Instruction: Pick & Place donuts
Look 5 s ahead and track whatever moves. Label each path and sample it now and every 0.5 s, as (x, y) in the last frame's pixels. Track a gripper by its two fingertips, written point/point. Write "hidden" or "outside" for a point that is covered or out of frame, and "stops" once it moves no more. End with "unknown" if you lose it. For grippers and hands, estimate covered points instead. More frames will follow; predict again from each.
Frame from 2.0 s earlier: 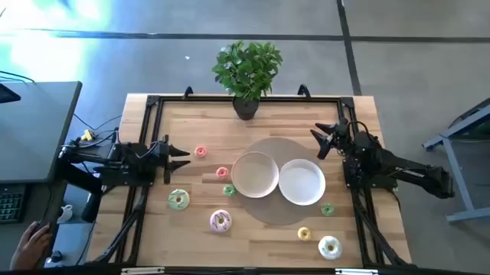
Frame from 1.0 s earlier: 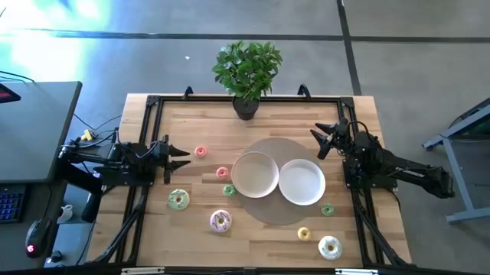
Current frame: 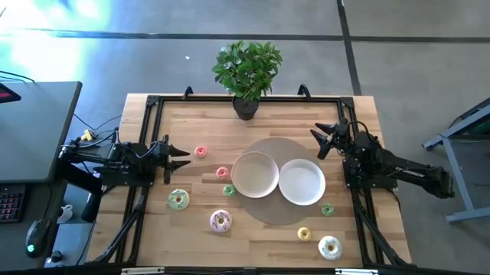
robot's left gripper: (190, 155)/(191, 162) (190, 155)/(191, 162) (190, 155)/(191, 162) (190, 155)/(191, 162) (190, 155)/(191, 162) (190, 155)/(191, 162) (190, 155)/(191, 162) (191, 154)/(191, 160) (188, 138)/(191, 144) (195, 136)/(199, 142) (201, 147)/(205, 152)
robot's right gripper: (310, 130)/(315, 125) (310, 130)/(315, 125) (310, 130)/(315, 125) (310, 130)/(315, 125) (310, 130)/(315, 125) (312, 128)/(316, 122) (312, 126)/(317, 121) (314, 124)/(318, 119) (319, 118)/(322, 113) (301, 119)/(304, 113) (287, 119)/(290, 112)

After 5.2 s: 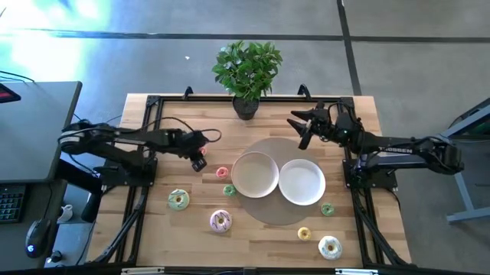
small pink donut: (201, 152) (201, 152) (233, 153) (235, 157) (239, 162) (242, 167) (246, 166) stops
small pink donut: (222, 173) (222, 173) (222, 173) hidden hidden hidden hidden (219, 172) (217, 172) (220, 170) (238, 167)
robot's left gripper: (199, 152)/(203, 157) (200, 152)/(201, 153) (230, 154)/(230, 154) (240, 164)/(240, 165) (241, 160)/(240, 163) (242, 165)/(240, 172) (234, 164)/(233, 171) (223, 166)/(223, 173) (215, 166)/(215, 173) (218, 165)/(218, 167) (241, 165)/(241, 165)

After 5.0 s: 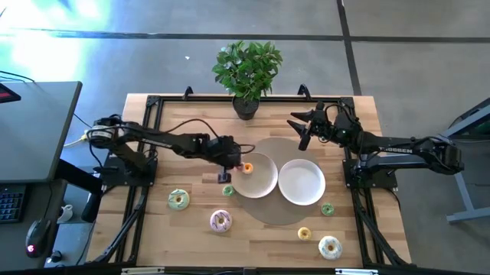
small green donut: (228, 190) (228, 190) (228, 190) (228, 190) (228, 190) (228, 190) (228, 190) (231, 190) (237, 188) (243, 187) (244, 186)
robot's left gripper: (241, 165)/(241, 165) (242, 173)/(241, 177) (242, 168)/(241, 176) (241, 166)/(241, 174) (231, 172)/(231, 180) (226, 186)/(227, 193) (225, 182)/(227, 189) (227, 188)/(228, 189) (232, 186)/(232, 186) (242, 184)/(242, 184) (243, 178)/(243, 184)
robot's right gripper: (287, 120)/(290, 114) (287, 120)/(290, 114) (283, 128)/(285, 121) (263, 172)/(263, 163) (256, 178)/(257, 170) (279, 193)/(279, 185) stops

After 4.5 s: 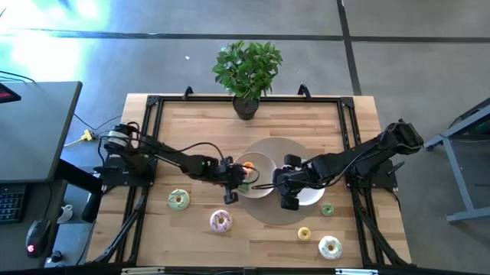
small pink donut: (248, 167) (248, 167) (248, 167) (248, 167) (248, 167) (248, 167) (245, 167) (238, 166) (233, 165) stops
small pink donut: (243, 173) hidden hidden hidden hidden (243, 173) (240, 173) (234, 173) (230, 173) stops
beige bowl: (253, 175) (253, 175) (253, 176) (253, 176) (253, 176) (253, 176) (251, 174) (245, 172) (242, 171) stops
white bowl: (302, 182) (302, 182) (302, 182) (302, 182) (302, 182) (302, 182) (299, 181) (293, 179) stops
robot's left gripper: (242, 184)/(242, 184) (243, 178)/(243, 184) (247, 174)/(248, 181) (220, 150)/(221, 157) (209, 150)/(211, 157) (219, 152)/(220, 159) (219, 153)/(220, 159) (220, 152)/(221, 159) (220, 153)/(221, 160) (220, 158)/(221, 165) (220, 159)/(221, 166)
robot's right gripper: (278, 190)/(279, 182) (279, 192)/(279, 184) (306, 200)/(309, 194) (320, 206)/(324, 201) (322, 217)/(326, 213) (321, 213)/(325, 210) (321, 210)/(321, 210) (288, 203)/(288, 203) (266, 181)/(266, 181) (240, 174)/(240, 174) (250, 166)/(250, 164)

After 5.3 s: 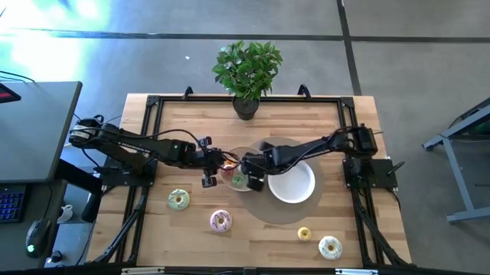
small yellow donut: (304, 234) (304, 234) (304, 234) (304, 234) (304, 234) hidden (250, 167) (252, 163) stops
robot's right gripper: (253, 170)/(254, 166) (292, 215)/(295, 210) (305, 229)/(309, 225) (303, 231)/(306, 227) (299, 227)/(300, 227) (291, 216)/(291, 216) (252, 166)/(252, 166) (258, 156)/(258, 156) (255, 161)/(257, 159) (254, 156)/(257, 151) (265, 193)/(267, 188)

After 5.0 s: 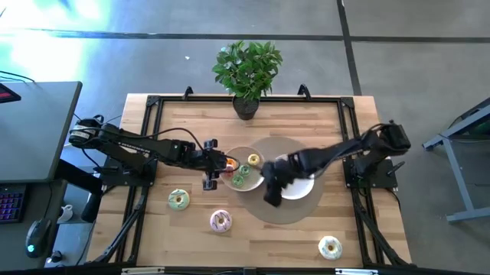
large white donut: (330, 247) (330, 247) hidden (329, 247) hidden (290, 210) hidden hidden hidden hidden (292, 164)
robot's left gripper: (226, 163)/(226, 170) (226, 163)/(226, 170) (227, 163)/(226, 170) (226, 164)/(226, 171) (227, 163)/(227, 170) (227, 163)/(227, 170) (227, 163)/(227, 170) (227, 163)/(227, 169) (227, 167)/(227, 174) (213, 201)/(211, 207) (185, 192)/(187, 198)
robot's right gripper: (265, 193)/(267, 188) (307, 232)/(310, 226) (331, 243)/(333, 236) (332, 246)/(334, 240) (318, 240)/(318, 239) (294, 180)/(295, 180) (306, 167)/(307, 167) (305, 169)/(309, 164) (304, 167)/(309, 161) (264, 174)/(266, 166) (254, 177)/(256, 169)

